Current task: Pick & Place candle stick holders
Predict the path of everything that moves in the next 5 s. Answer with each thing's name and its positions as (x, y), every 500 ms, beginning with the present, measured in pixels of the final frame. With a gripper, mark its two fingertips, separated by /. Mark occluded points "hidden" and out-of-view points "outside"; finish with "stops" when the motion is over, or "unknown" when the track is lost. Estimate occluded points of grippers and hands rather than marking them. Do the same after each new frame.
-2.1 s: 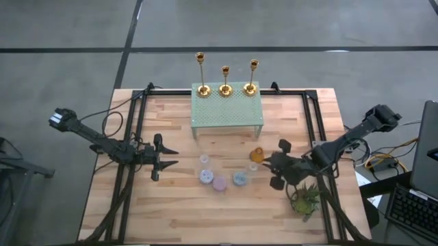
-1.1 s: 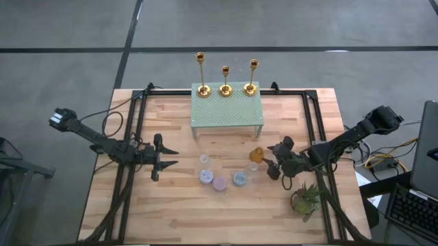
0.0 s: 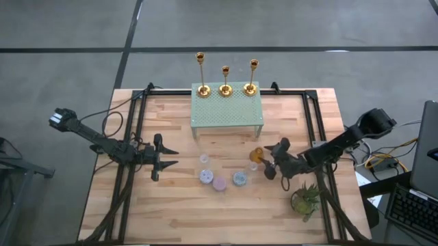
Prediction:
amber glass holder: (257, 155) (257, 155) (257, 154) (257, 153) (257, 150) (256, 135) (255, 120) (253, 108) (251, 104) (249, 100) (250, 99)
robot's right gripper: (258, 157)/(263, 148) (254, 156)/(260, 147) (252, 153)/(257, 146) (253, 150)/(256, 146) (253, 150)/(255, 146) (251, 147)/(254, 143) (249, 124)/(252, 120) (250, 101)/(254, 98) (245, 99)/(249, 95) (245, 96)/(249, 93) (246, 95)/(250, 92)

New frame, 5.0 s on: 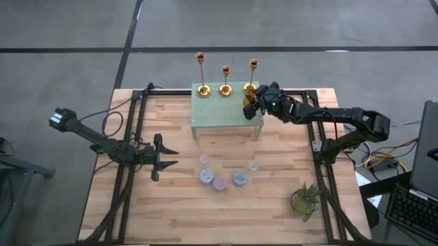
clear glass holder: (252, 171) (252, 171) (252, 171) (252, 171) (252, 171) (252, 171) (252, 171) (252, 171) (251, 171) (250, 171) (244, 163)
robot's right gripper: (246, 95)/(250, 92) (245, 96)/(251, 91) (245, 94)/(254, 87) (241, 104)/(249, 94) (240, 149)/(242, 135) (252, 168)/(253, 156) (256, 175)/(258, 162) (255, 173)/(257, 162) (250, 176)/(252, 166) (246, 172)/(248, 163) (245, 170)/(246, 163)

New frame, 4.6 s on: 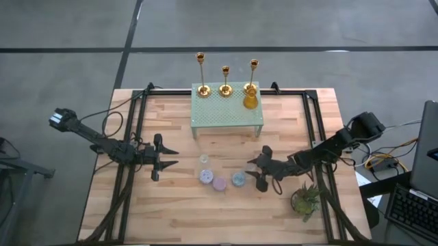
clear glass holder: (250, 171) (242, 161) (235, 151) (228, 133) (226, 112) (225, 104) stops
robot's right gripper: (245, 171)/(247, 163) (244, 170)/(246, 163) (232, 163)/(234, 156) (221, 130)/(224, 123) (223, 106)/(227, 101) (218, 100)/(223, 96) (220, 98)/(225, 93) (219, 97)/(225, 92) (216, 98)/(222, 92) (215, 109)/(216, 107) (219, 106)/(219, 106)

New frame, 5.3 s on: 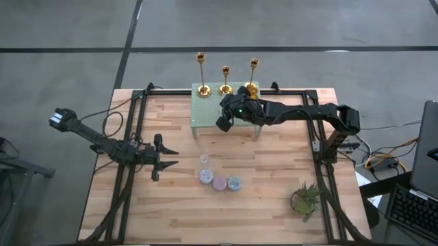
robot's left gripper: (178, 153)/(178, 161) (178, 153)/(178, 161) (178, 153)/(178, 161) (178, 153)/(178, 161) (178, 153)/(178, 161) (178, 153)/(178, 161) (178, 153)/(178, 161) (178, 154)/(178, 161) (177, 152)/(176, 159) (180, 148)/(181, 154) (193, 154)/(195, 162)
robot's right gripper: (221, 104)/(221, 104) (222, 100)/(223, 100) (223, 100)/(223, 100) (214, 129)/(214, 129) (237, 146)/(237, 146) (257, 142)/(257, 142) (266, 145)/(266, 145) (267, 145)/(267, 145) (267, 140)/(267, 140) stops

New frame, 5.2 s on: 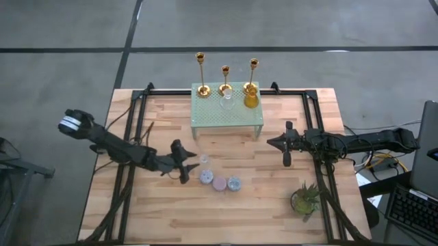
clear glass holder: (205, 163) (206, 163) (207, 162) (208, 160) (210, 146) (210, 120) (208, 110) (206, 102) stops
robot's left gripper: (197, 156)/(200, 165) (207, 157)/(210, 166) (209, 155)/(212, 162) (210, 154)/(212, 160) (213, 143)/(216, 149) (209, 106)/(213, 111) (204, 94)/(209, 98) (207, 94)/(211, 98) (205, 92)/(210, 96) (203, 93)/(209, 99) (200, 96)/(208, 104)

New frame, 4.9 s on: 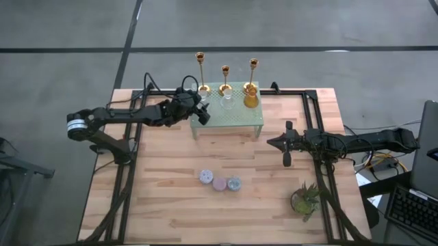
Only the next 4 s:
robot's left gripper: (200, 95)/(208, 103) (202, 95)/(210, 104) (198, 96)/(207, 105) (199, 111)/(205, 121) (206, 116)/(206, 117) (205, 108)/(205, 108) (202, 103)/(203, 103) (206, 114)/(206, 114) (197, 142)/(197, 143)

